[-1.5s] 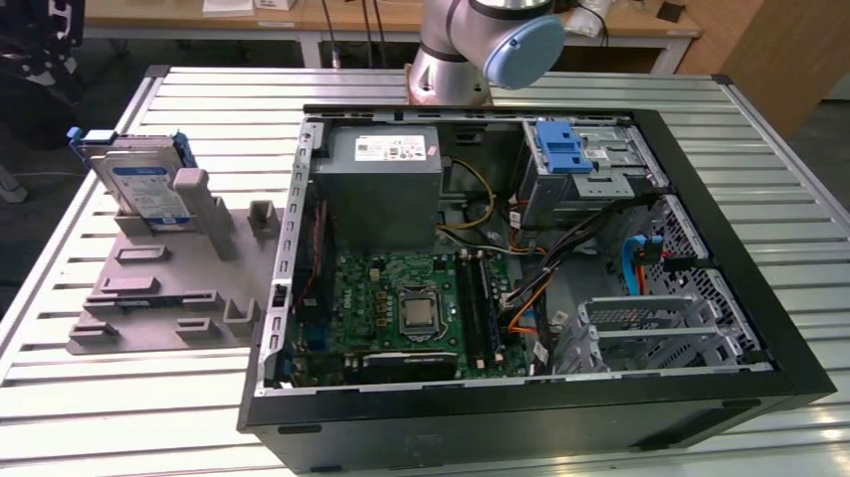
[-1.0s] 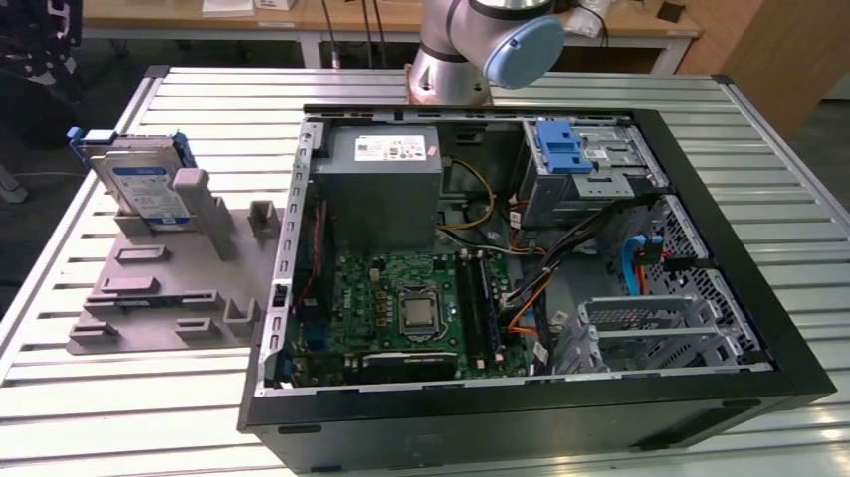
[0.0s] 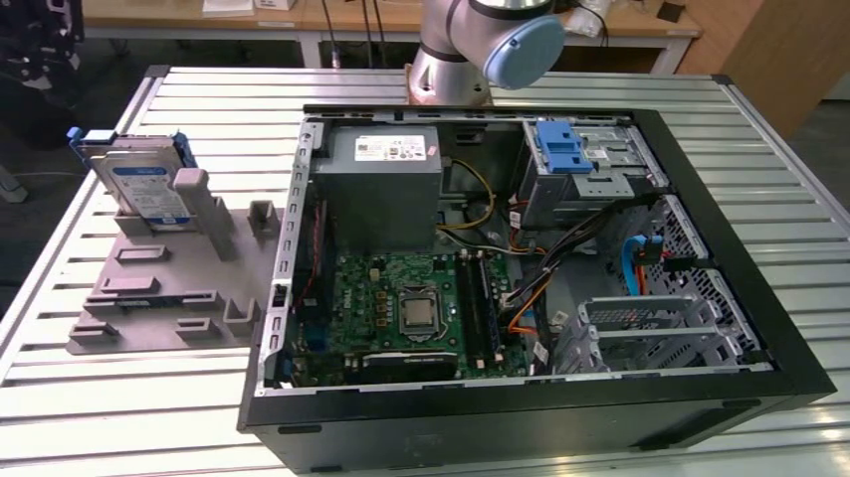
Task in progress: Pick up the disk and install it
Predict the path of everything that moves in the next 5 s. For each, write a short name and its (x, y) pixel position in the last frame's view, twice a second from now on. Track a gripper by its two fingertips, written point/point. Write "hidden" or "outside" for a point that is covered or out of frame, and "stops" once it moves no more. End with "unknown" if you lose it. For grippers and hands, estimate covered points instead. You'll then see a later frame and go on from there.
gripper: (80, 95)/(70, 103) (84, 92)/(66, 107) (90, 89)/(63, 116) (91, 94)/(68, 121) (93, 96)/(73, 123) (96, 101)/(77, 128) (98, 107)/(81, 133) (102, 114)/(85, 140) (105, 117)/(89, 144) stops

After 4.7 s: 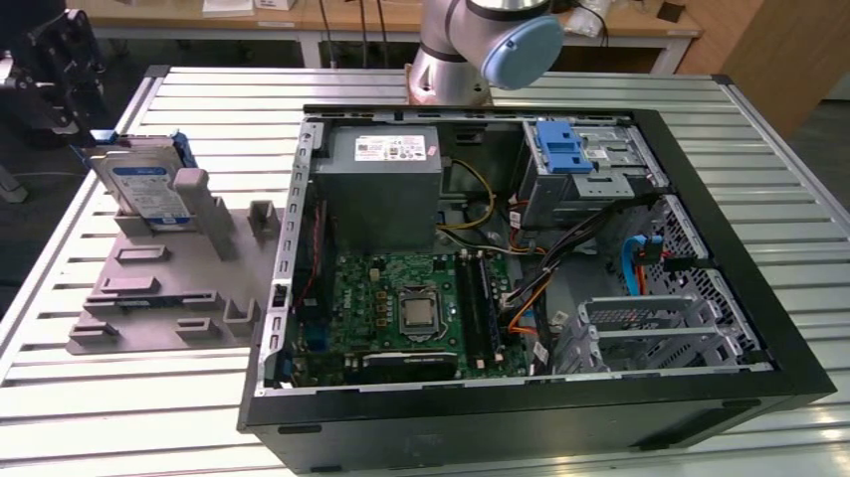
gripper: (106, 118)/(90, 144) (108, 123)/(93, 149) (111, 127)/(95, 153) (113, 130)/(98, 156) (116, 136)/(101, 162) (118, 139)/(103, 165) (118, 140)/(104, 166) (119, 144)/(105, 170) (119, 146)/(105, 172) stops

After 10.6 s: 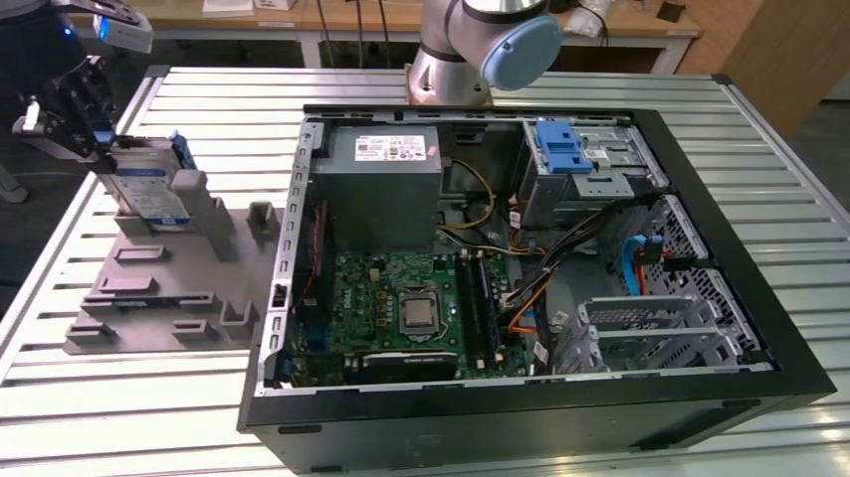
gripper: (119, 154)/(109, 170) (118, 154)/(109, 170) (118, 154)/(109, 170) (118, 154)/(109, 170) (116, 152)/(108, 167) (114, 149)/(106, 165) (112, 146)/(103, 161) (110, 142)/(101, 158) stops

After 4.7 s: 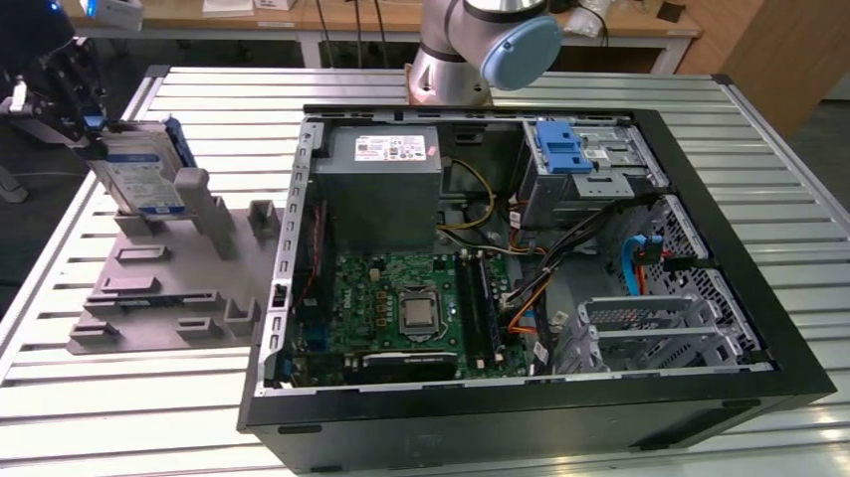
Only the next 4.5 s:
hard drive in blue caddy: (139, 171) (139, 169) (138, 167) (137, 166) (136, 164) (135, 162) (134, 161) (133, 159) (131, 155) (129, 152)
gripper: (109, 140)/(100, 156) (108, 139)/(99, 155) (106, 137)/(97, 153) (105, 135)/(96, 150) (104, 133)/(95, 149) (103, 131)/(94, 147) (102, 129)/(92, 145) (100, 127)/(91, 142) (98, 123)/(89, 139) (97, 121)/(87, 136)

